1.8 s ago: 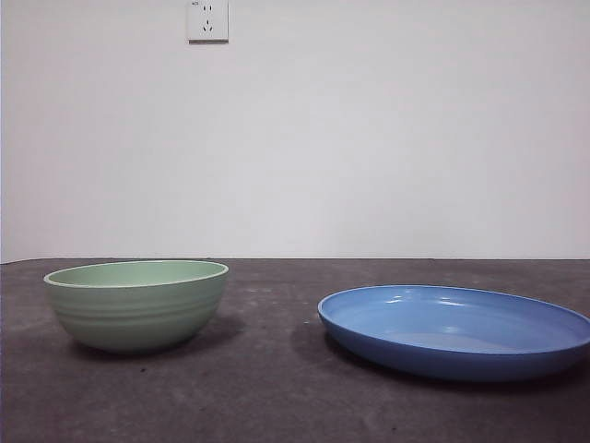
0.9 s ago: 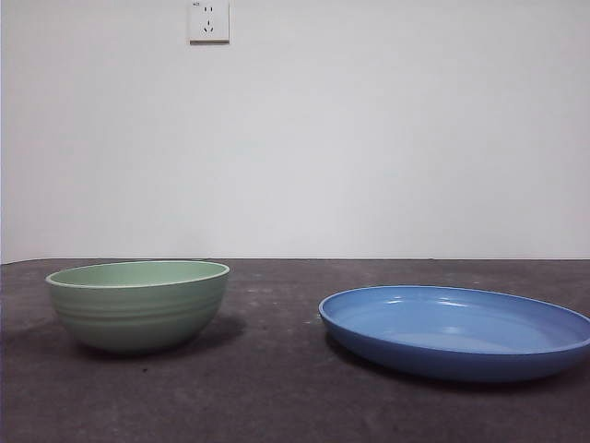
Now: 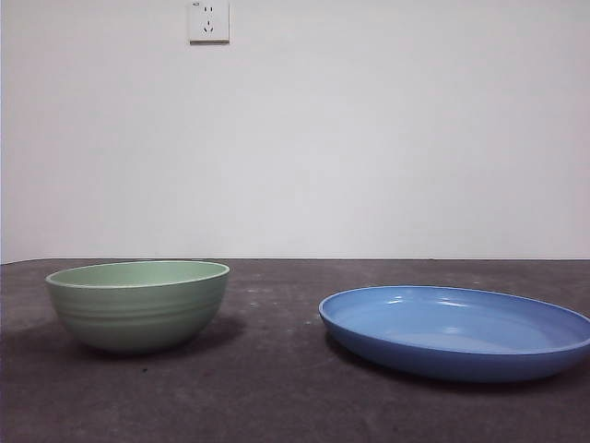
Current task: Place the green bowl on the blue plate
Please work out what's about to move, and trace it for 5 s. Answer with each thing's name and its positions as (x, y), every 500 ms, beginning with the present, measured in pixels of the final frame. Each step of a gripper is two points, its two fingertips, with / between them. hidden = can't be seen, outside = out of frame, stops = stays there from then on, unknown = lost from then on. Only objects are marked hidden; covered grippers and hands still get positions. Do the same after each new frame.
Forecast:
green bowl: (137, 305) (137, 305) (137, 305) (137, 305) (137, 305) (137, 305) (137, 303) (216, 215) (317, 201) (411, 247) (449, 281)
left gripper: outside outside outside (0, 209)/(102, 183) (20, 264)/(108, 240) (43, 317)/(107, 298) (57, 302)/(78, 298) (142, 214)/(157, 209) (245, 203)/(256, 197) (335, 250)/(344, 245) (368, 281)/(377, 276)

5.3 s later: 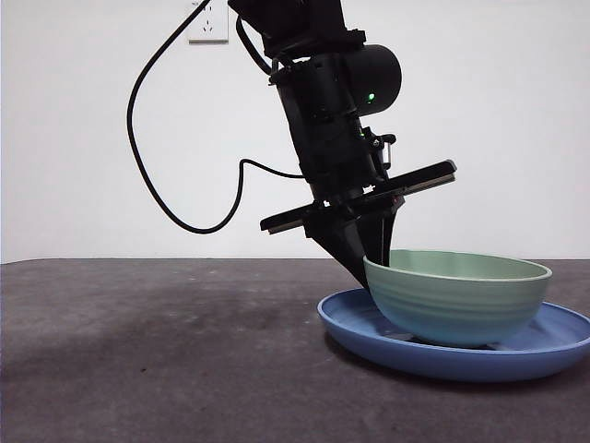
left gripper: (372, 294)/(383, 289) (358, 292)/(401, 279) (332, 188)/(423, 157) (315, 102)/(411, 54) outside outside outside outside outside outside outside
right gripper: outside outside outside outside outside outside outside outside outside (577, 225)/(588, 242) (572, 285)/(588, 305)

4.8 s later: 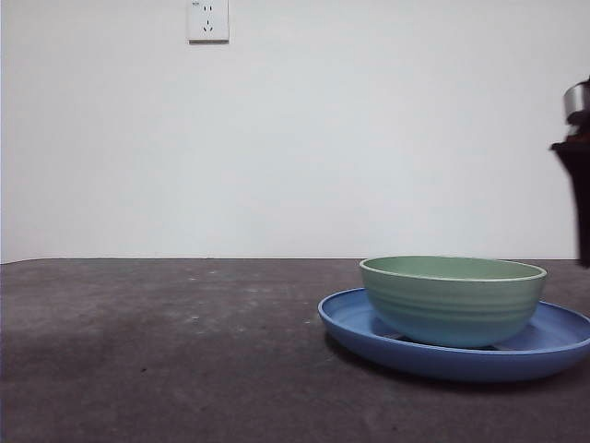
green bowl: (454, 301) (452, 301) (452, 302) (419, 258) (306, 243) (279, 282) (276, 300) stops
blue plate: (456, 333) (456, 333) (456, 336) (427, 290) (307, 277) (278, 314) (275, 332) stops
right gripper: (584, 268)/(588, 286) (551, 313)/(588, 336) (555, 330)/(578, 337) (521, 278)/(535, 281) (408, 263)/(420, 263) (373, 297)/(405, 311) (392, 248)/(442, 267) outside outside outside outside

